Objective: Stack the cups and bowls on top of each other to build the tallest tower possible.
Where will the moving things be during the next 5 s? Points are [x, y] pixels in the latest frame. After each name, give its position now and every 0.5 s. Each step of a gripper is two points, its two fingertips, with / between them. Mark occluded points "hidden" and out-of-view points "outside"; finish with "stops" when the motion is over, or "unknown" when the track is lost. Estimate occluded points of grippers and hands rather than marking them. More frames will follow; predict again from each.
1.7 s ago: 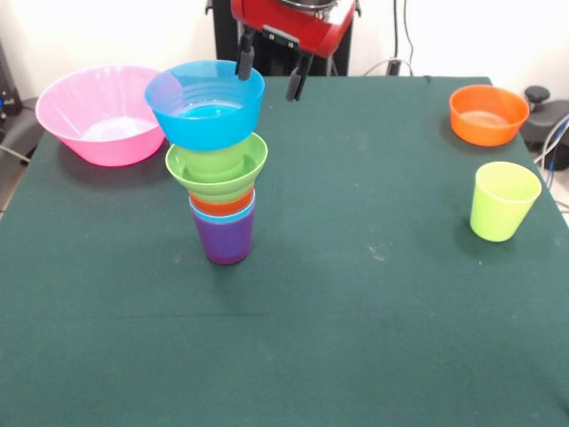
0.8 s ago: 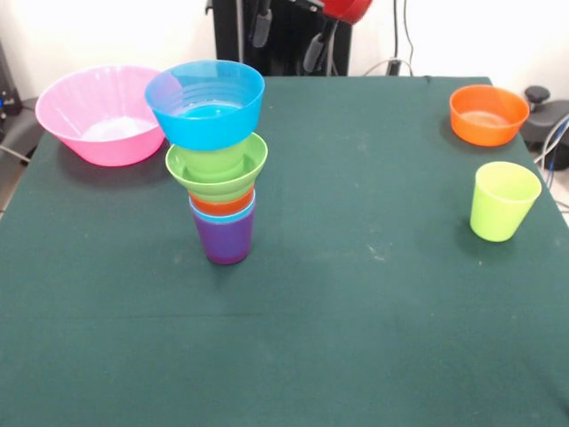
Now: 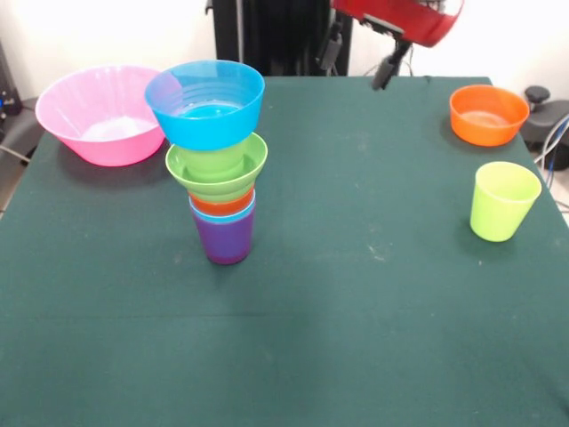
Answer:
gripper: [375, 86]/[336, 70] [400, 107]/[364, 93] [415, 132]/[381, 118] [446, 133]/[412, 117] [483, 83]/[450, 65] [524, 52]/[494, 36] [540, 78]/[511, 65] [518, 97]/[492, 84] [490, 114]/[466, 100] [456, 137]/[433, 121] [427, 155]/[403, 137]

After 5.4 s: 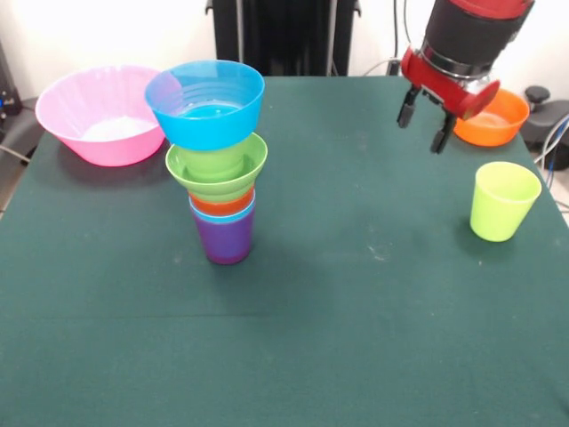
lime yellow cup: [503, 201] [503, 201] [503, 201] [503, 201] [503, 201] [503, 201] [503, 201] [503, 201] [503, 199] [504, 182] [506, 183]
gripper: [433, 148]/[409, 128] [462, 133]/[434, 113] [500, 140]/[467, 121] [504, 160]/[471, 141] [506, 179]/[474, 161] [519, 193]/[487, 176] [506, 179]/[477, 162] [492, 158]/[464, 142] [505, 173]/[476, 158] [502, 184]/[475, 170] [505, 189]/[477, 175]

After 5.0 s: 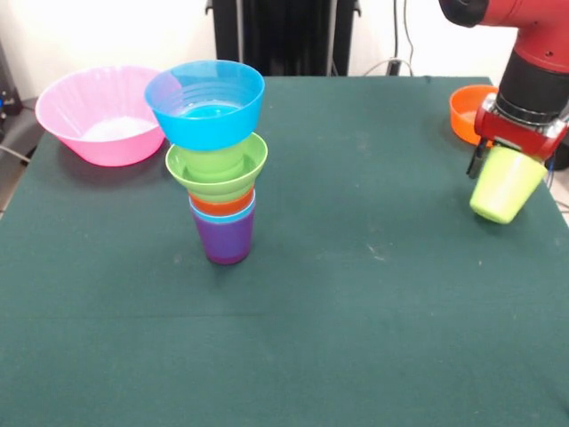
lime yellow cup: [507, 183] [509, 197] [477, 207] [452, 186] [456, 154] [492, 125] [532, 57] [534, 14] [483, 2] [365, 7] [265, 9]
gripper: [505, 190]/[478, 177] [491, 190]/[489, 189] [460, 198]/[459, 198] [432, 173]/[432, 173] [434, 138]/[434, 138] [470, 111]/[470, 111] [516, 39]/[516, 39] outside outside outside outside

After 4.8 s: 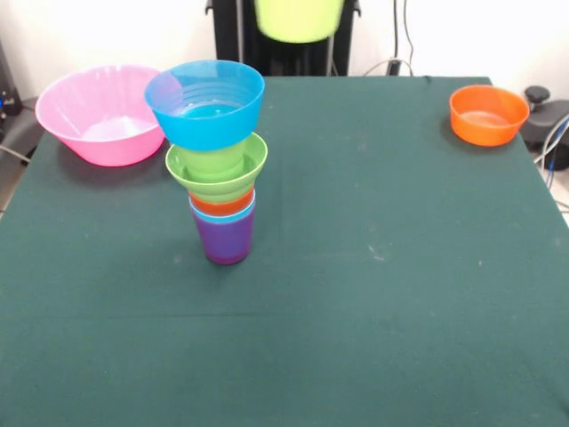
lime yellow cup: [299, 9] [213, 9] [215, 9] [245, 11] [244, 18] [235, 18] [221, 26] [223, 42] [232, 48] [216, 50] [201, 49]
translucent blue bowl: [205, 104] [205, 104] [205, 104] [205, 104] [205, 104] [205, 104] [207, 101] [230, 85] [236, 85] [221, 91] [210, 98]
gripper: outside outside outside outside [225, 2]/[225, 2] [217, 3]/[217, 3] [203, 23]/[203, 23] [207, 41]/[207, 41] [215, 48]/[215, 48] [200, 51]/[200, 51] [183, 47]/[183, 47]

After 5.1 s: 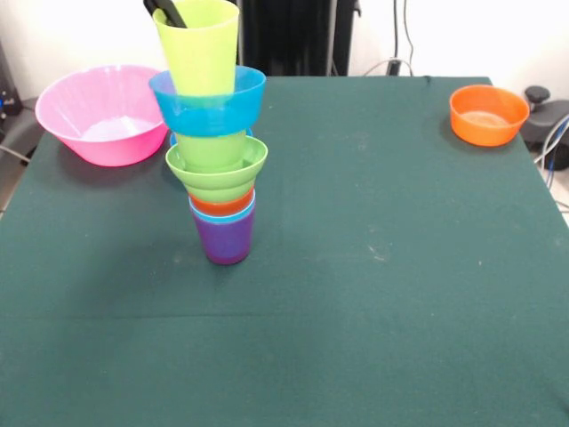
lime yellow cup: [198, 48] [204, 54] [206, 55] [207, 56] [204, 60] [199, 73] [206, 84] [225, 83] [241, 77] [242, 73] [237, 72]
translucent blue bowl: [208, 100] [210, 102] [211, 103] [210, 103] [209, 104] [204, 107] [202, 109] [208, 108] [222, 108] stops
gripper: [182, 46]/[182, 46] [188, 50]/[188, 50] [190, 50]/[190, 50] [191, 50]/[191, 50] [188, 55]/[188, 55] [179, 72]/[179, 72] [189, 82]/[189, 82] [210, 80]/[210, 80] [224, 72]/[224, 72] [224, 68]/[224, 68] [217, 67]/[217, 67]

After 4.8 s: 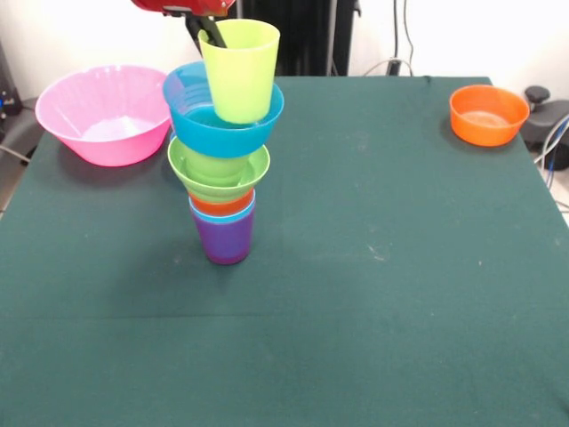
lime yellow cup: [239, 70] [234, 74] [230, 76] [229, 76] [227, 76] [224, 76] [224, 75] [223, 72] [228, 68] stops
translucent blue bowl: [222, 109] [221, 108] [220, 108] [219, 107] [219, 107] [219, 107] [218, 107] [215, 104] [223, 99] stops
gripper: [220, 65]/[220, 65] [213, 71]/[213, 71] [207, 75]/[207, 75] [207, 75]/[207, 75] [206, 74]/[206, 74] [204, 73]/[204, 73] [203, 73]/[203, 73] [202, 67]/[202, 67] stops

